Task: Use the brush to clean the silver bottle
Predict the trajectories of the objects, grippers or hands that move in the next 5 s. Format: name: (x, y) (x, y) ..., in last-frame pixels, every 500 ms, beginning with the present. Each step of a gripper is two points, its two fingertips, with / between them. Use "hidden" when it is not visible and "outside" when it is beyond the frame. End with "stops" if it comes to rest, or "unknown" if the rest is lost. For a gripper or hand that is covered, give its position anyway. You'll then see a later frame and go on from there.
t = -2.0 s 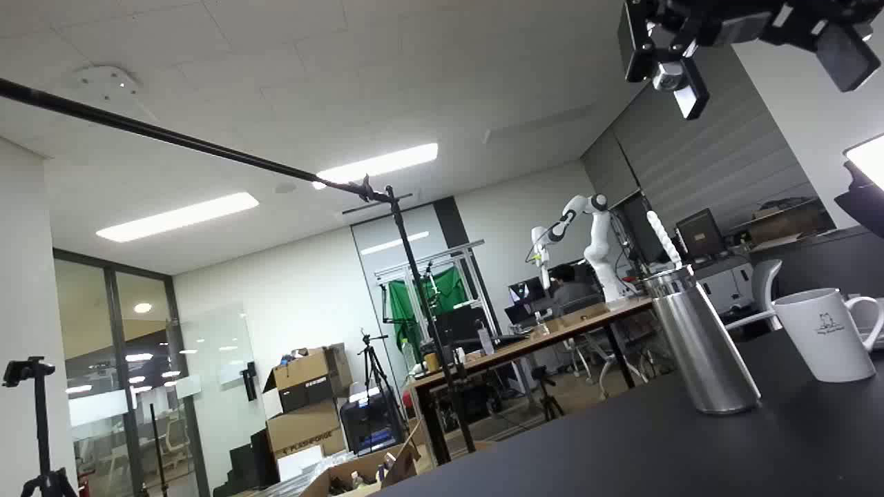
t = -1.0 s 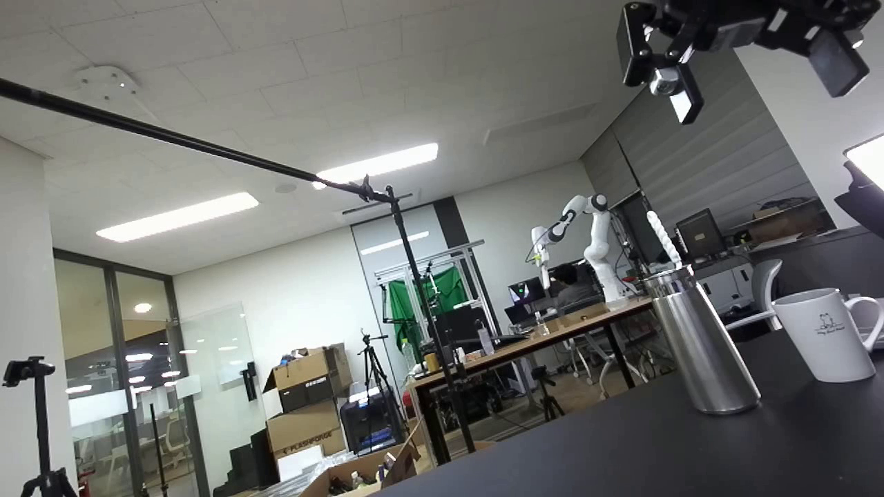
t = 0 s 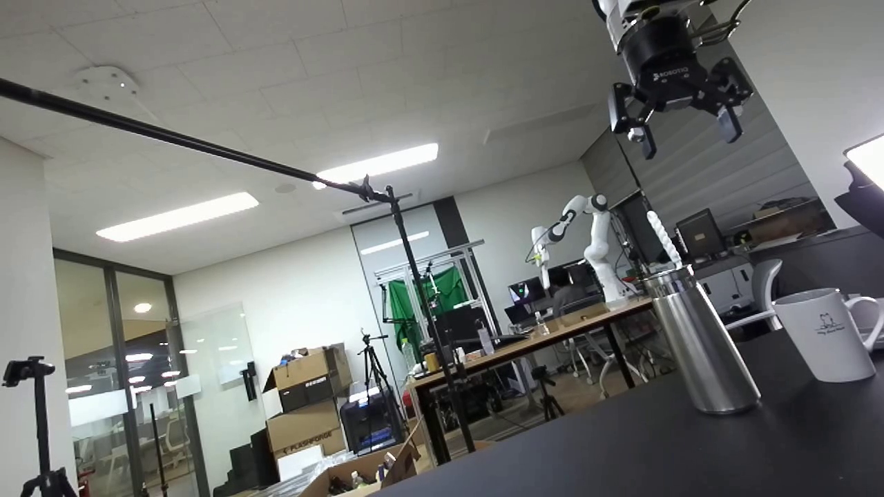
gripper: (733, 140)/(657, 156) (735, 140)/(658, 156) (727, 168)/(665, 186) (699, 200)/(651, 218) (679, 211)/(635, 228) (674, 233)/(650, 242) (659, 233)/(658, 233) (673, 228)/(651, 237) (681, 220)/(637, 237) (664, 227)/(621, 243) (656, 230)/(615, 249)

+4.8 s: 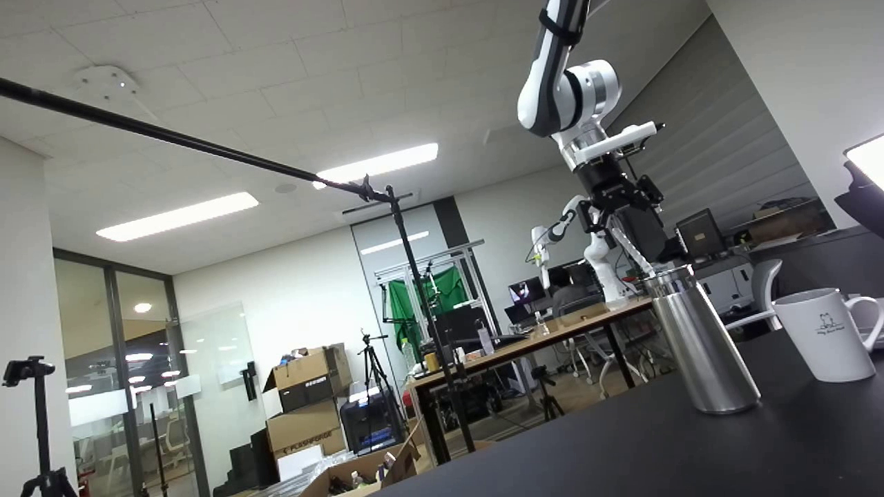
white bottle brush: (673, 304) (673, 304) (671, 304) (660, 283) (654, 262) (672, 280) (687, 295) (692, 297) (693, 293) (666, 252) (684, 277)
silver bottle: (700, 342) (700, 342) (700, 342) (700, 343) (703, 344) (713, 346) (723, 347) (732, 348) (739, 349) stops
gripper: (657, 230)/(616, 247) (654, 236)/(620, 252) (646, 255)/(633, 261) (643, 244)/(636, 247) (637, 182)/(629, 185) (668, 231)/(659, 235) (659, 235)/(650, 238) (649, 205)/(641, 208) (677, 248)/(667, 252) (649, 197)/(640, 200) (686, 251)/(677, 254)

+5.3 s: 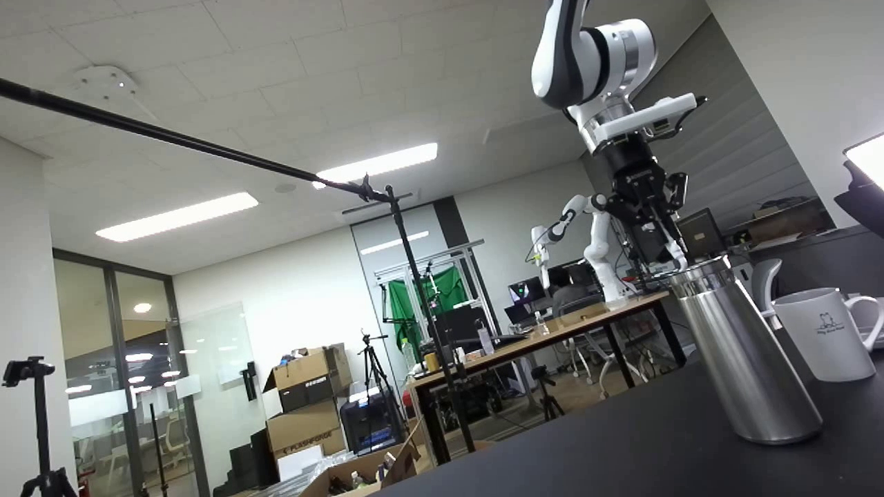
white bottle brush: (693, 290) (685, 283) (677, 275) (672, 270) (680, 277) (677, 274) (668, 265) (682, 290) (648, 258) (685, 298) (678, 298)
silver bottle: (743, 352) (740, 354) (737, 355) (734, 356) (733, 356) (730, 357) (727, 359) (726, 359) (714, 362) stops
gripper: (674, 240)/(665, 244) (650, 202)/(641, 205) (680, 249)/(671, 252) (648, 197)/(640, 201) (688, 249)/(679, 253) (651, 214)/(643, 217) (659, 223)/(651, 226) (665, 243)/(656, 246) (634, 198)/(626, 201) (665, 252)/(656, 256) (645, 194)/(623, 202)

